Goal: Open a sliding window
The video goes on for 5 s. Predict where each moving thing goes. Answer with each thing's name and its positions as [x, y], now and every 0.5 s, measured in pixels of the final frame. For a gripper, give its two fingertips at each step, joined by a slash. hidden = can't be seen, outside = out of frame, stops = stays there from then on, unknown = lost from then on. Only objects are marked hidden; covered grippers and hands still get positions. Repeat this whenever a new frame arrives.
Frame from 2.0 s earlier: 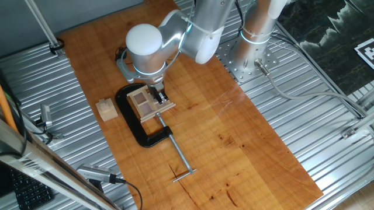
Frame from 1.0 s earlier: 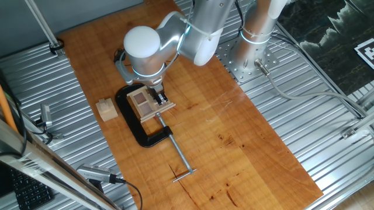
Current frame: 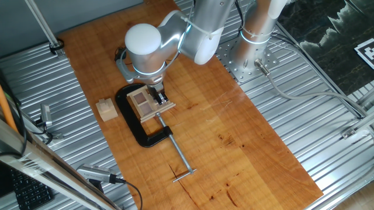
gripper: [159, 100]/[159, 100] [159, 101]/[159, 101] [159, 102]/[159, 102] [159, 103]/[159, 103] [160, 104]/[160, 104] [160, 105]/[160, 105] [160, 105]/[160, 105] [158, 102]/[158, 102] [156, 94]/[156, 94] [158, 82]/[158, 82] [159, 79]/[159, 79]

